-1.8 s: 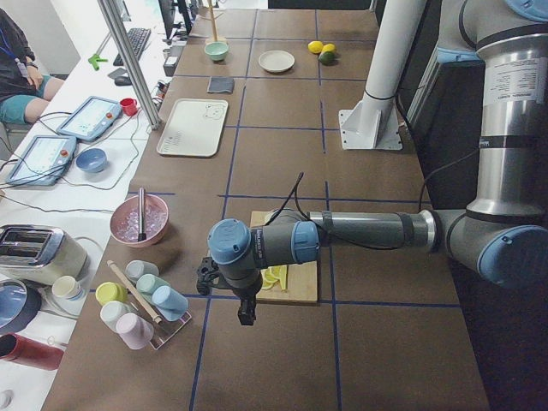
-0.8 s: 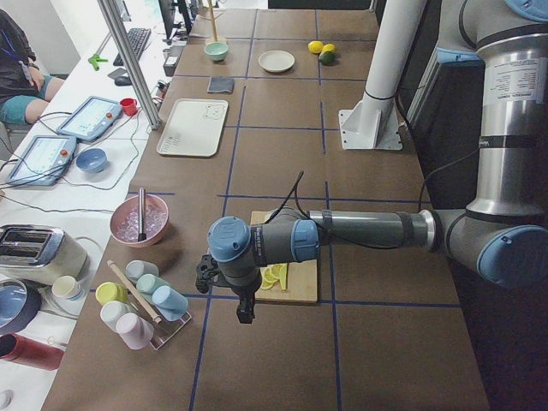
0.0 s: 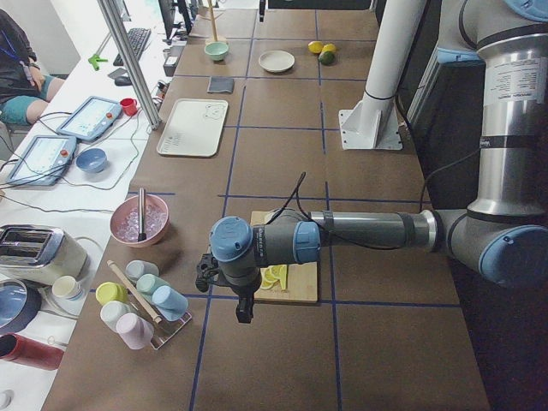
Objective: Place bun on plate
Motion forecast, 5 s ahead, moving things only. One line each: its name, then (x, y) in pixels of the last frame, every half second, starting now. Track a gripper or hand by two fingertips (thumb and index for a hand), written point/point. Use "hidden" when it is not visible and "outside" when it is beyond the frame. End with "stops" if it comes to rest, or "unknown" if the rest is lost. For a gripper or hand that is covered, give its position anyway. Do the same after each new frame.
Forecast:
round cream plate: (277, 62) (277, 62) (277, 62) (277, 62) (277, 62) (277, 62) (277, 62) (270, 68) (265, 80) (272, 107) (275, 122)
hand on the left: (27, 72)/(33, 84) (31, 65)/(36, 72) stops
robot's right gripper: (261, 22)/(262, 16) (269, 36)/(269, 31) (272, 48)/(273, 42) (276, 52)/(277, 45) (278, 55)/(279, 49) (279, 56)/(279, 52) (279, 54)/(279, 53) (273, 53)/(273, 53) (266, 73)/(267, 73) (276, 104)/(276, 104) (279, 110)/(279, 109)

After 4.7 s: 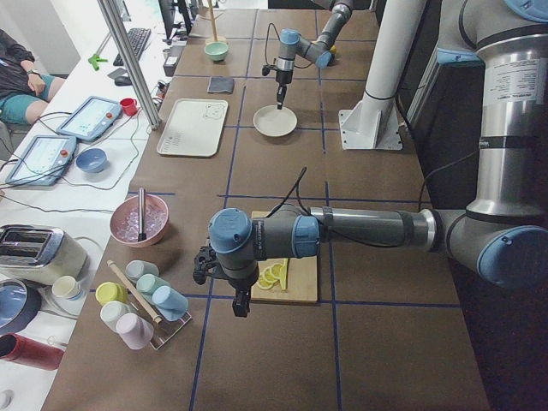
small white bun: hidden hidden (273, 220) (273, 220) (273, 220) (273, 220) (273, 220) (273, 220) (273, 217) (271, 193) (269, 162)
robot's left gripper: (246, 310)/(252, 278) (245, 309)/(251, 277) (240, 270)/(246, 241) (262, 228)/(262, 204) (274, 219)/(273, 199) (275, 226)/(273, 207) (275, 230)/(274, 211) (275, 228)/(274, 216) (275, 225)/(275, 217) (278, 206)/(277, 201) (271, 153)/(271, 148)
robot's right gripper: (279, 109)/(279, 109) (275, 108)/(277, 106) (266, 92)/(270, 87) (263, 65)/(264, 56) (258, 41)/(257, 32) (258, 28)/(257, 19) (259, 26)/(257, 18) (258, 26)/(257, 17) (258, 26)/(257, 17) (258, 22)/(257, 14) (260, 13)/(259, 5)

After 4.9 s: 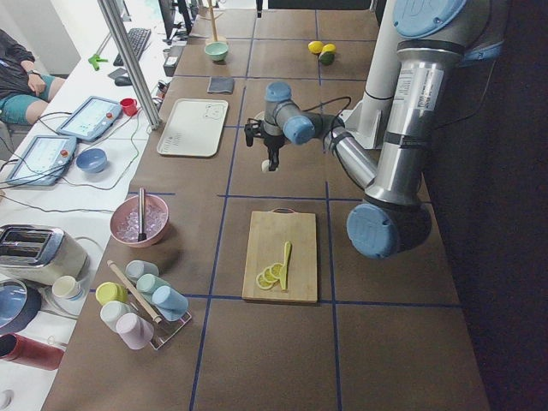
small white bun: (269, 166) (269, 147) (270, 127) (272, 119) (275, 122) (276, 124) (277, 124) (277, 124) (277, 124) hidden hidden
robot's left gripper: (272, 165)/(271, 160) (273, 131)/(273, 127) (272, 123)/(272, 119) (274, 125)/(274, 121) (277, 125)/(277, 121) (277, 128)/(277, 120) (275, 124)/(275, 111) (265, 120)/(267, 107) (249, 140)/(256, 126) (233, 183)/(243, 164) (238, 258)/(249, 230)
robot's right gripper: (259, 16)/(258, 8) (265, 6)/outside (267, 2)/outside (267, 2)/outside (267, 2)/outside (266, 1)/outside (266, 1)/outside (267, 2)/outside (270, 4)/outside stops

